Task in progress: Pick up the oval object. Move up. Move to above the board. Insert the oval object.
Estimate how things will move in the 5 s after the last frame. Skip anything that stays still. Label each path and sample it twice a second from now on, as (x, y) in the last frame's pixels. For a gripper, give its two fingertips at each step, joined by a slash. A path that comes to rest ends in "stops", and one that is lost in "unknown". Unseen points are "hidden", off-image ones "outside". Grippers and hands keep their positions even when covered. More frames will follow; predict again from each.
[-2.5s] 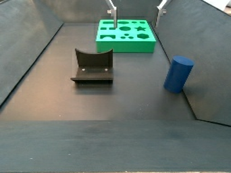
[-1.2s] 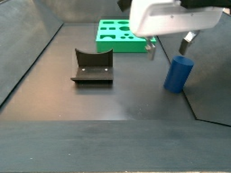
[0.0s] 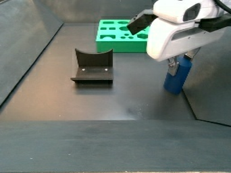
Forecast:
blue oval peg: (178, 75) (178, 75) (176, 73) (178, 57) (180, 42) (183, 23) (172, 10) (151, 1) hidden hidden hidden
gripper: (173, 73)/(183, 69) (173, 73)/(183, 69) (171, 71)/(181, 67) (176, 58)/(187, 54) (174, 38)/(185, 35) (177, 13)/(190, 11) outside outside outside outside outside

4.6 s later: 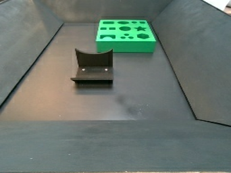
blue oval peg: hidden hidden hidden hidden (124, 1) (124, 3) (125, 5) (125, 6) (125, 9) (123, 12) (123, 15)
gripper: outside outside outside outside outside outside outside outside (125, 1)/(124, 4) (123, 6)/(122, 8) (121, 9)/(120, 12)

